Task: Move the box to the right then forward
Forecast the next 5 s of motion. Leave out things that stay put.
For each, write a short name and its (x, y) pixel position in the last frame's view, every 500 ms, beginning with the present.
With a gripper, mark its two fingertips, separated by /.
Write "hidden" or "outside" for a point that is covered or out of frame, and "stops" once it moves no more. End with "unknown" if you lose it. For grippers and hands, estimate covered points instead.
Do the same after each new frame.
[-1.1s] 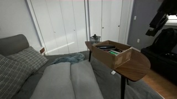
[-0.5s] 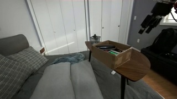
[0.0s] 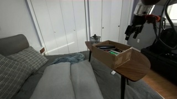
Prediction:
cardboard box: (111, 54) (111, 54) (111, 54) (112, 54) (124, 50) (128, 50) (127, 47) (125, 46) (123, 45) (119, 43) (115, 42)
gripper: (134, 38)/(126, 40) (128, 42)/(121, 43) (124, 45)/(121, 46) (122, 47)/(122, 47) (137, 44)/(136, 44) (139, 45)/(138, 45) (136, 42)/(135, 42) (133, 39)/(133, 39) (132, 40)/(131, 40) (126, 38)/(126, 38) (123, 37)/(123, 37)

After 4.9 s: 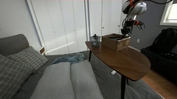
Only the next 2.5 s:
cardboard box: (116, 42) (112, 41) (108, 40) stops
gripper: (123, 38)/(123, 38) (120, 37)/(120, 37) (116, 37)/(116, 37) (116, 37)/(115, 37) (118, 35)/(114, 35) (123, 29)/(118, 29)

